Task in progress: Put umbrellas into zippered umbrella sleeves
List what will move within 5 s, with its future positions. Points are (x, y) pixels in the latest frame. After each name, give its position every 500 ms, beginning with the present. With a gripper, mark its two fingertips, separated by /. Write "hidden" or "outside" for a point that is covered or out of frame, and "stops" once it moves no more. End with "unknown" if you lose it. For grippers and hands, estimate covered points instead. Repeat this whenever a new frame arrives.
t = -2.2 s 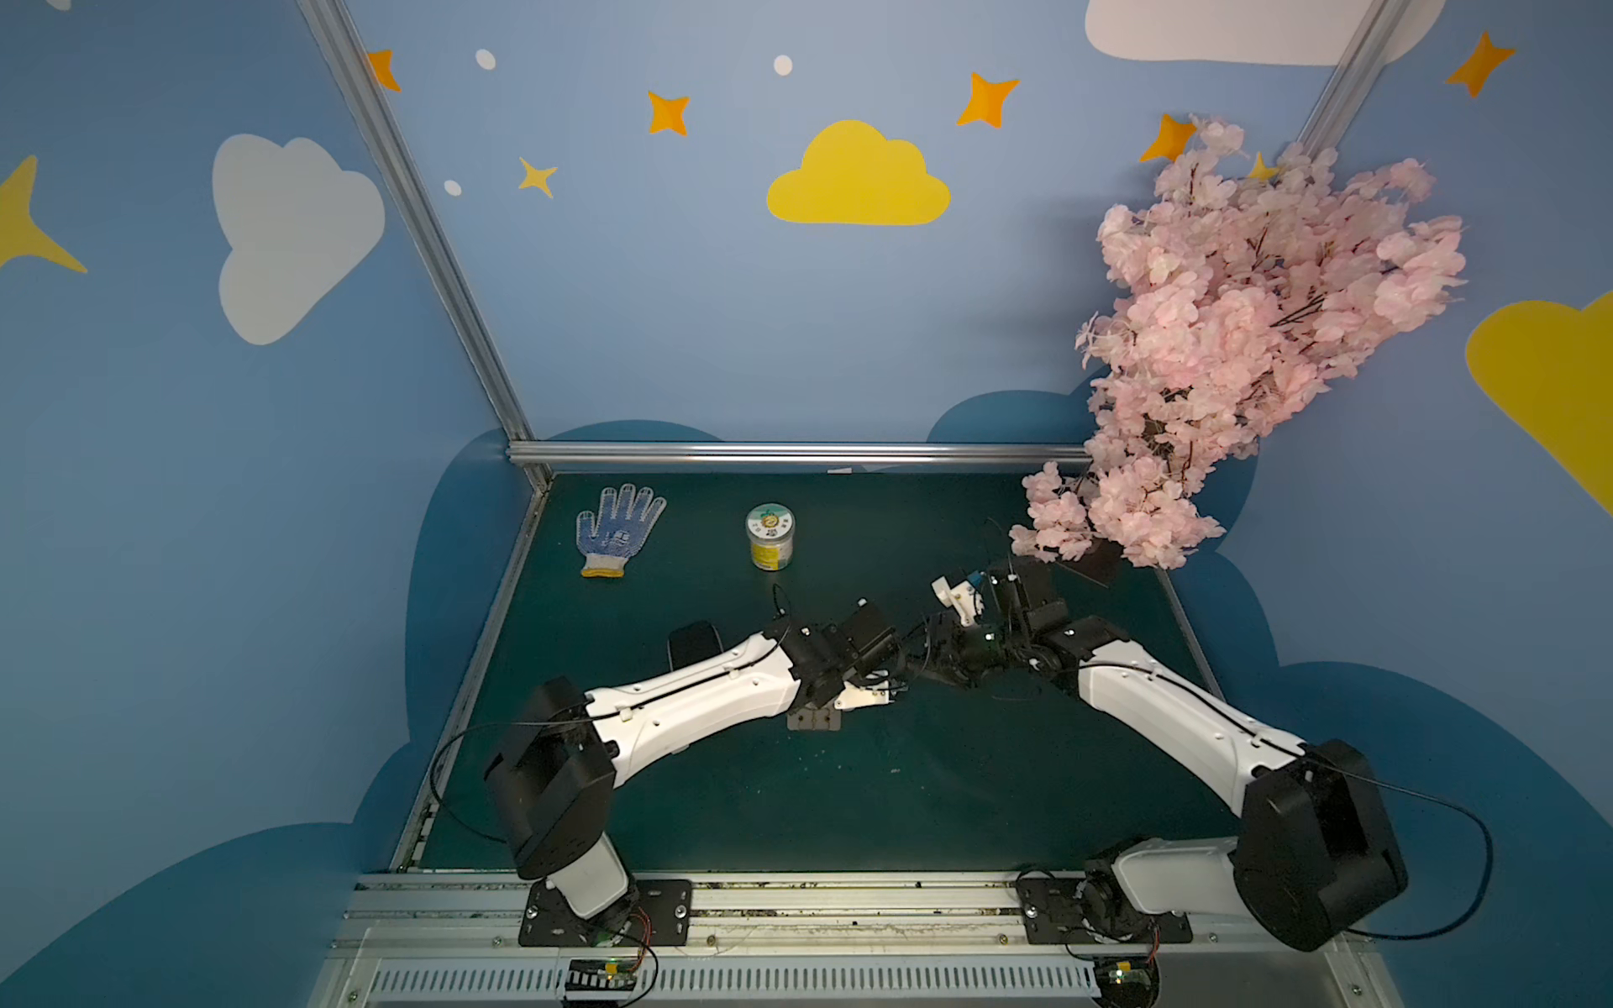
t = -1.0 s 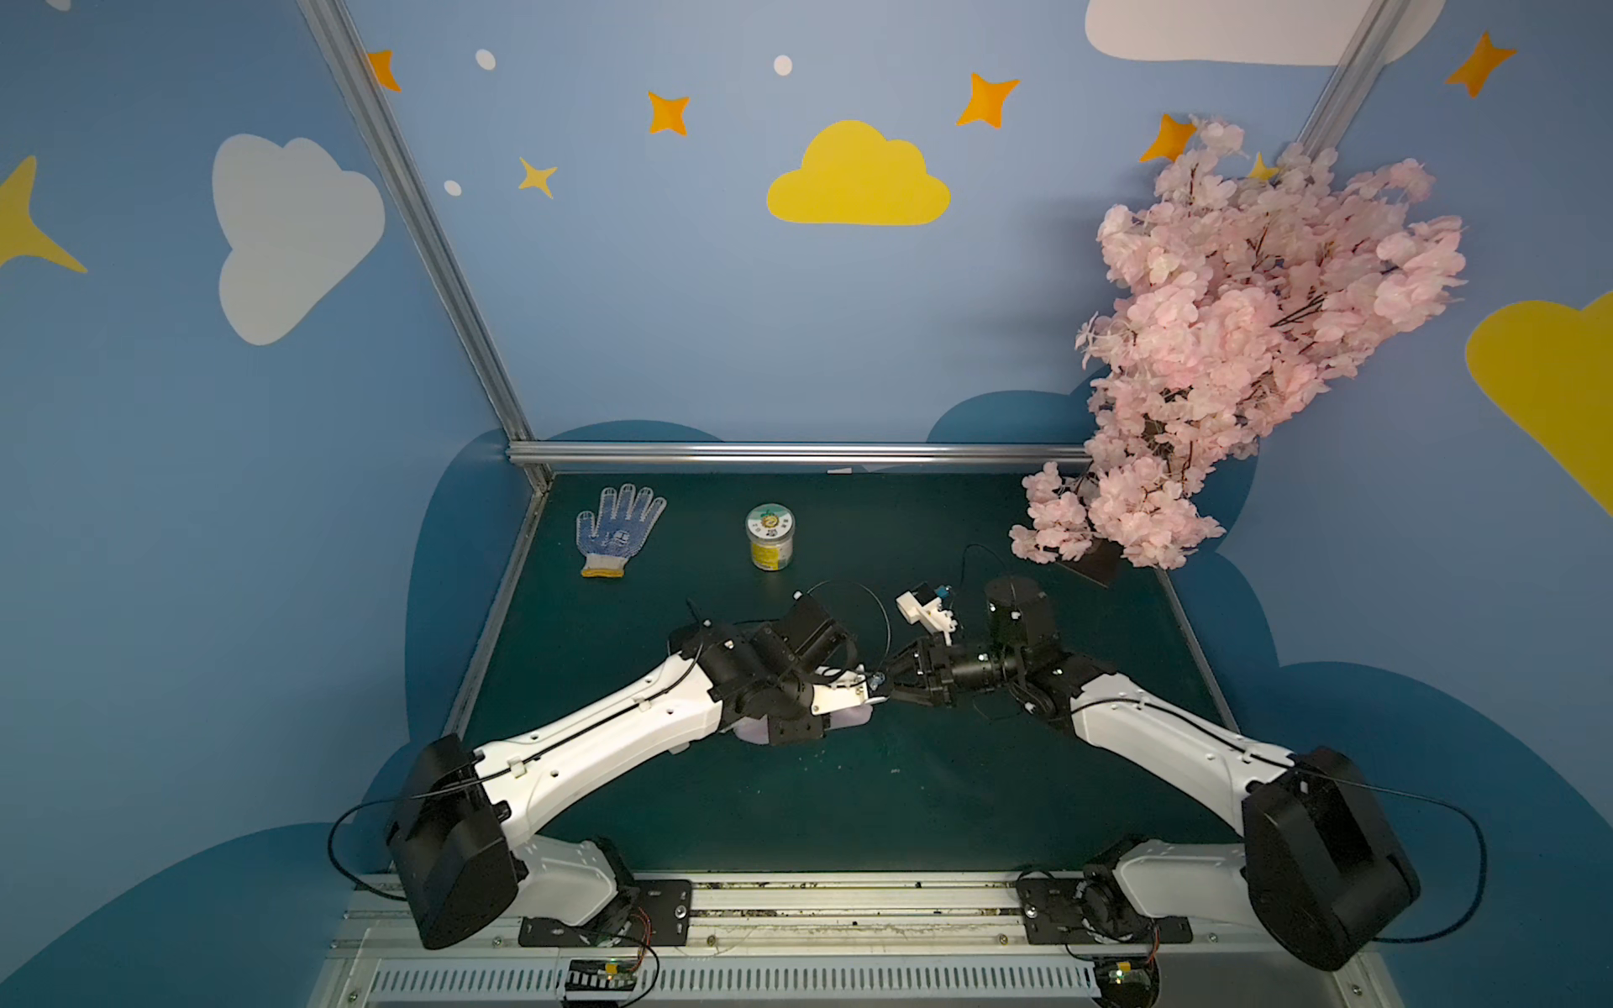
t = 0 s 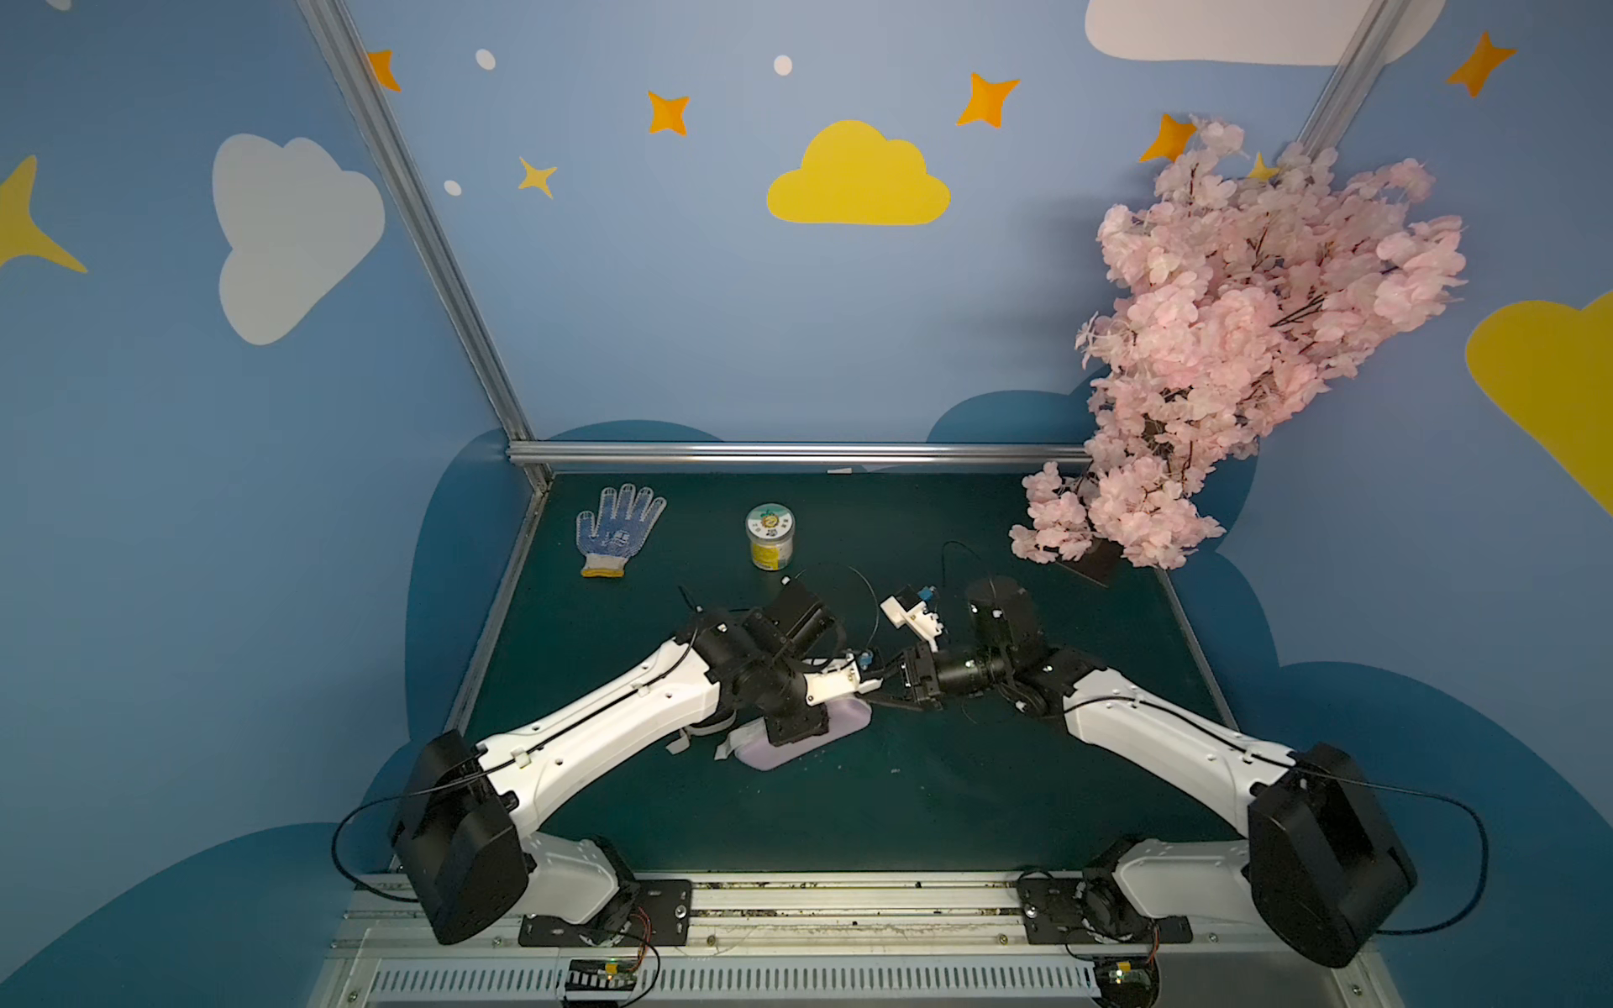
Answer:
lavender zippered umbrella sleeve: (799, 731) (799, 735) (799, 739) (799, 743) (795, 734) (793, 723) (805, 708) (813, 706) (820, 706) (835, 674) (846, 677)
left gripper: (804, 741)/(806, 716) (808, 743)/(812, 722) (812, 746)/(817, 727) (817, 748)/(822, 733) (814, 738)/(820, 725) (813, 726)/(820, 716) (820, 712)/(830, 702) (828, 708)/(836, 698) (837, 704)/(845, 694) (810, 640)/(817, 626) (805, 616)/(811, 595)
right gripper: (857, 698)/(859, 688) (858, 699)/(860, 690) (859, 700)/(861, 691) (859, 701)/(862, 693) (850, 691)/(852, 682) (847, 680)/(850, 670) (878, 665)/(880, 653) (851, 678)/(851, 668) (843, 680)/(845, 668) (857, 652)/(858, 639) (873, 660)/(871, 647)

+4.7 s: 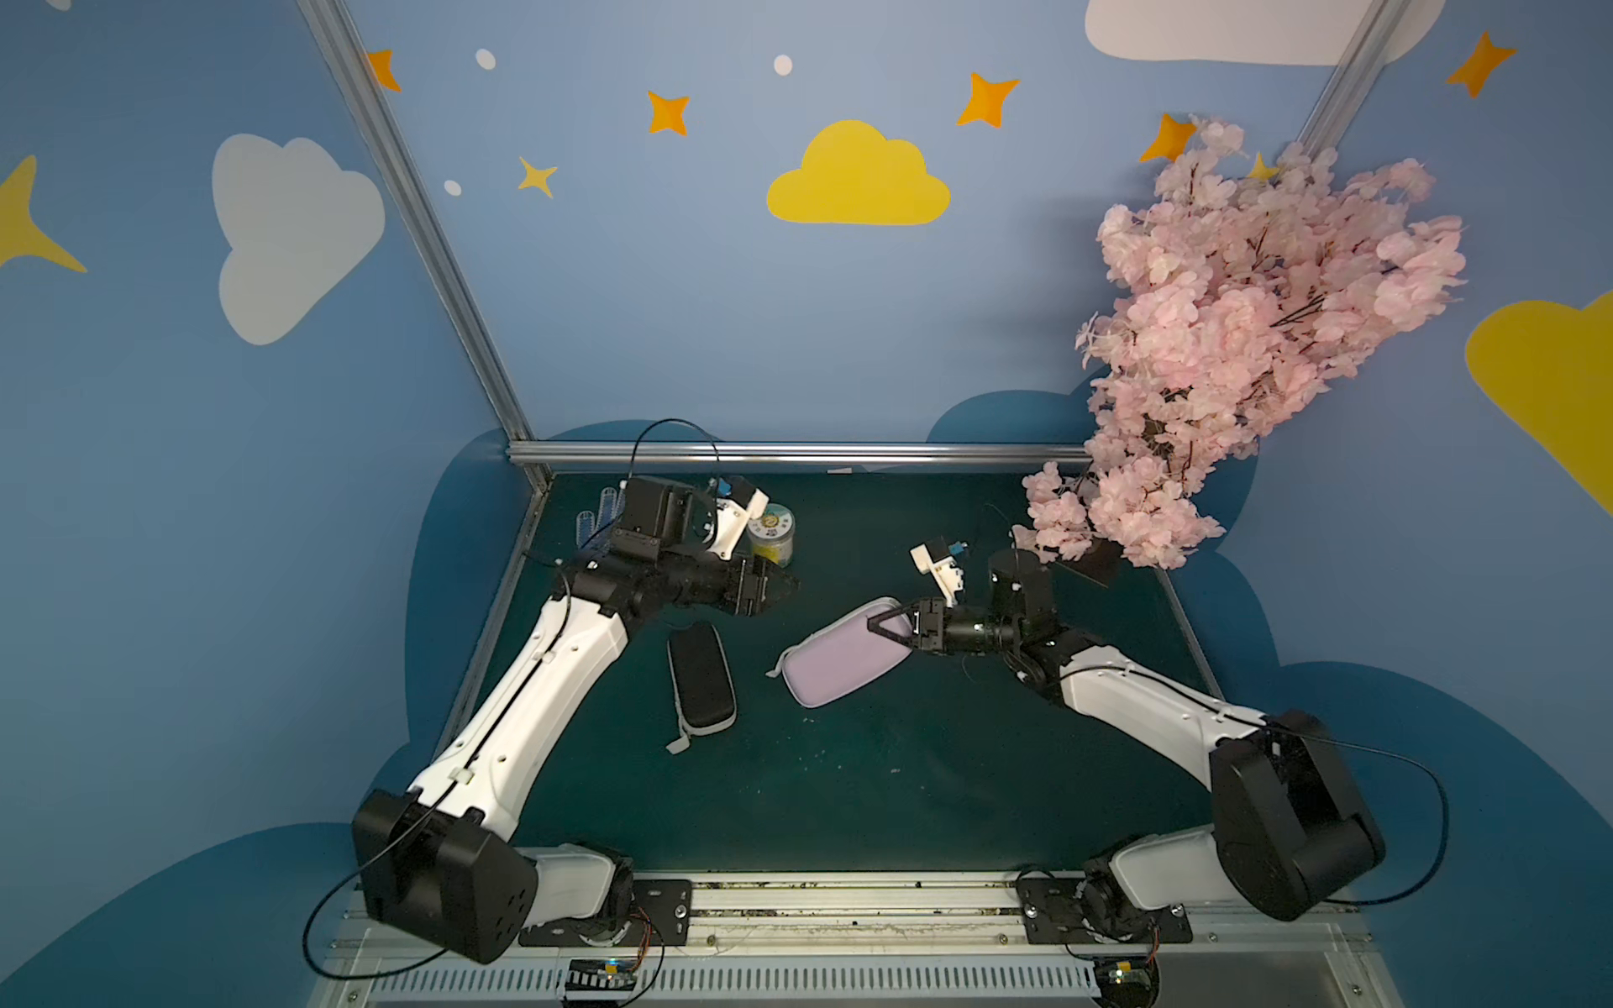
lavender zippered umbrella sleeve: (844, 653) (847, 693) (848, 699) (849, 703) (848, 703) (846, 703) (845, 702) (848, 691) (852, 679) (860, 672) (877, 669)
left gripper: (789, 595)/(794, 577) (817, 630)/(822, 607) (826, 651)/(837, 630) (843, 683)/(856, 664) (851, 717)/(858, 697) (831, 719)/(834, 697) (840, 721)/(844, 705) (846, 709)/(850, 696) (849, 697)/(853, 684) (850, 690)/(853, 677) (840, 686)/(843, 671)
right gripper: (870, 633)/(870, 620) (875, 678)/(872, 665) (905, 688)/(907, 673) (913, 689)/(917, 673) (877, 691)/(880, 679) (869, 728)/(872, 717) (882, 758)/(886, 745) (870, 764)/(872, 752) (876, 745)/(878, 735) stops

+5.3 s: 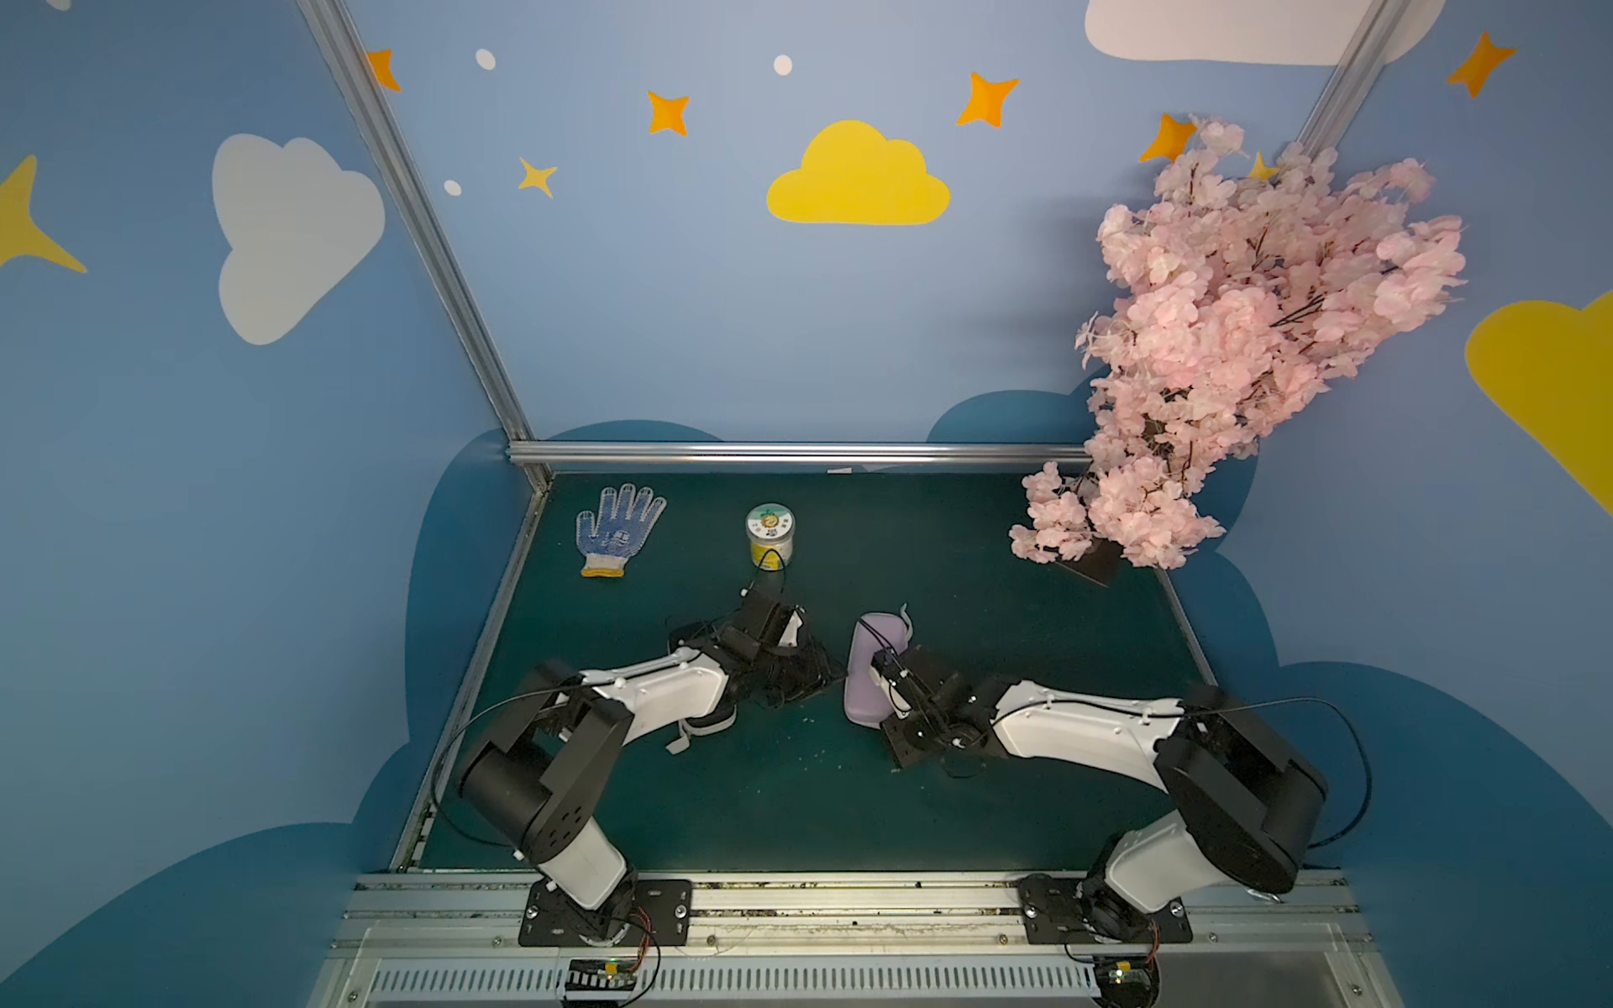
lavender zippered umbrella sleeve: (877, 668) (875, 668) (879, 672) (883, 676) (883, 672) (882, 661) (870, 661) (845, 673) stops
left gripper: (834, 683)/(837, 665) (859, 703)/(864, 690) (868, 711)/(873, 697) (876, 720)/(881, 703) (868, 707)/(872, 690) (863, 646)/(866, 631) (853, 619)/(857, 604) (813, 665)/(814, 651) (810, 668)/(817, 653) (863, 668)/(872, 659) (868, 665)/(877, 656)
right gripper: (885, 738)/(887, 728) (895, 731)/(897, 721) (898, 735)/(900, 725) (901, 739)/(903, 729) (907, 733)/(909, 723) (916, 714)/(918, 704) (914, 694)/(917, 684) (902, 675)/(905, 665) stops

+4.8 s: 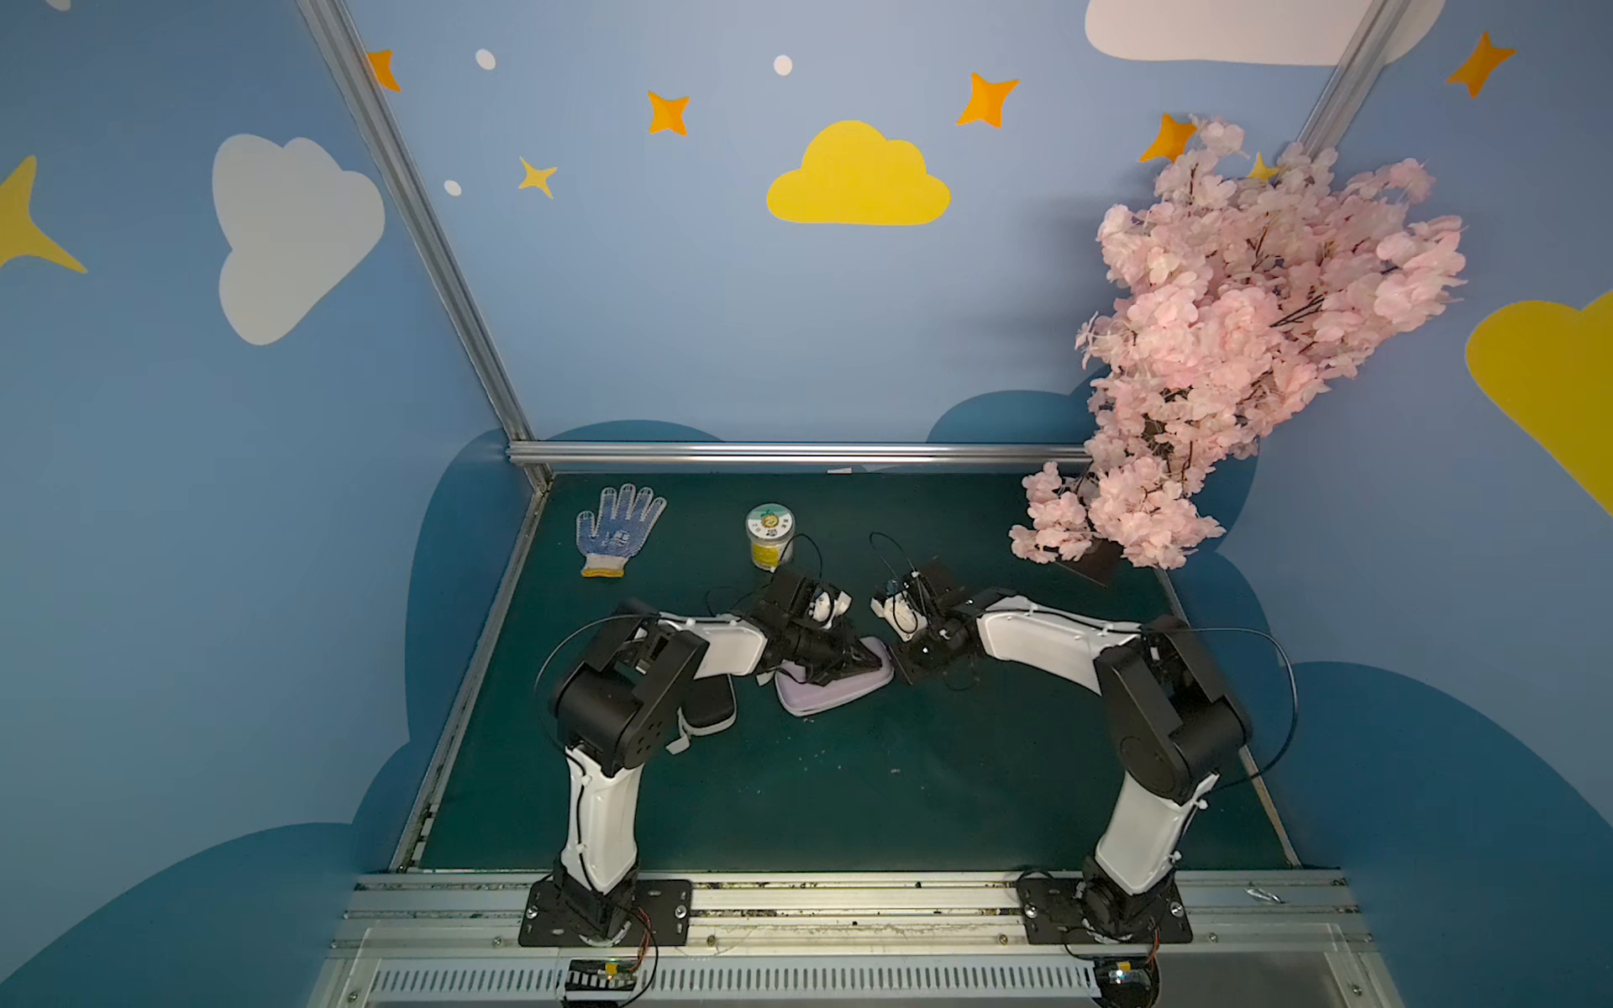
left gripper: (872, 668)/(880, 660) (863, 663)/(873, 653) (854, 662)/(863, 652) (843, 650)/(853, 640) (852, 642)/(862, 632) (855, 637)/(865, 627) (858, 648)/(866, 638) (861, 651)/(869, 641) (860, 652)/(868, 640) (837, 663)/(844, 648) (836, 670)/(846, 653)
right gripper: (897, 665)/(900, 655) (886, 679)/(888, 669) (870, 694)/(873, 684) (874, 682)/(876, 672) (877, 660)/(880, 650) (878, 652)/(881, 642) (872, 674)/(875, 664) (871, 709)/(874, 699) (867, 730)/(870, 720) (882, 703)/(885, 693) (897, 671)/(899, 661)

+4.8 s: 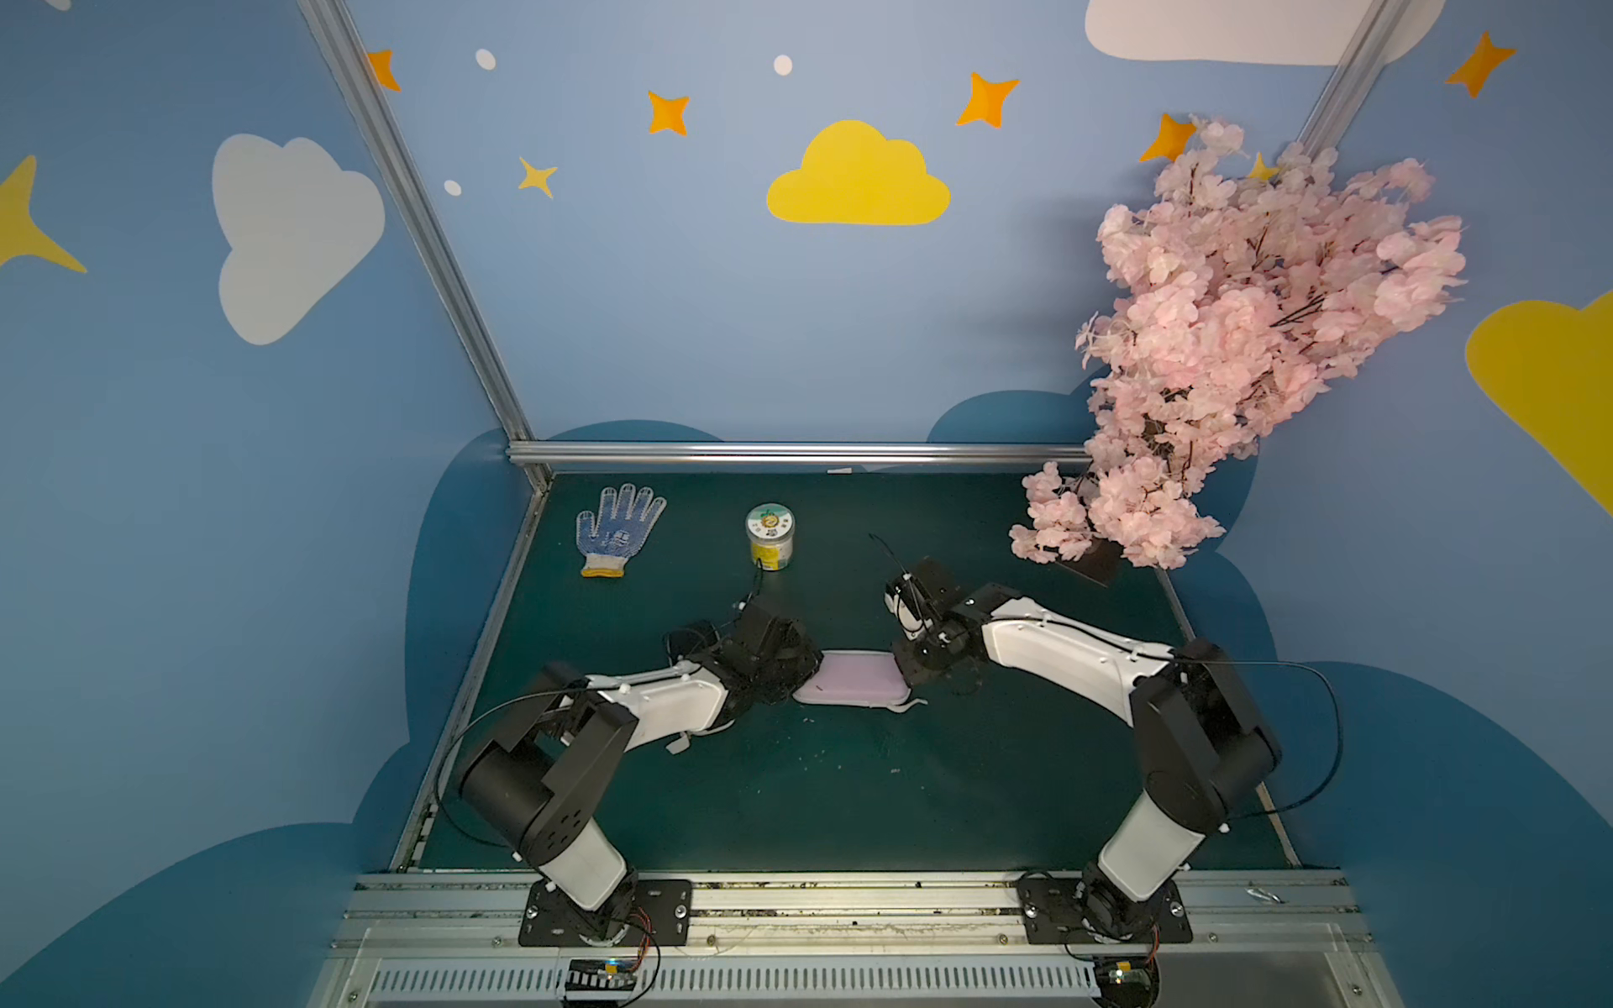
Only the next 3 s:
left gripper: (814, 673)/(822, 655) (870, 665)/(882, 650) (871, 674)/(881, 659) (868, 678)/(878, 663) (867, 670)/(879, 651) (760, 656)/(777, 638) (649, 647)/(670, 639)
right gripper: (900, 673)/(902, 663) (892, 668)/(895, 658) (895, 693)/(897, 683) (886, 714)/(889, 704) (920, 697)/(920, 682) (1003, 652)/(1015, 641) (1043, 633)/(1060, 624)

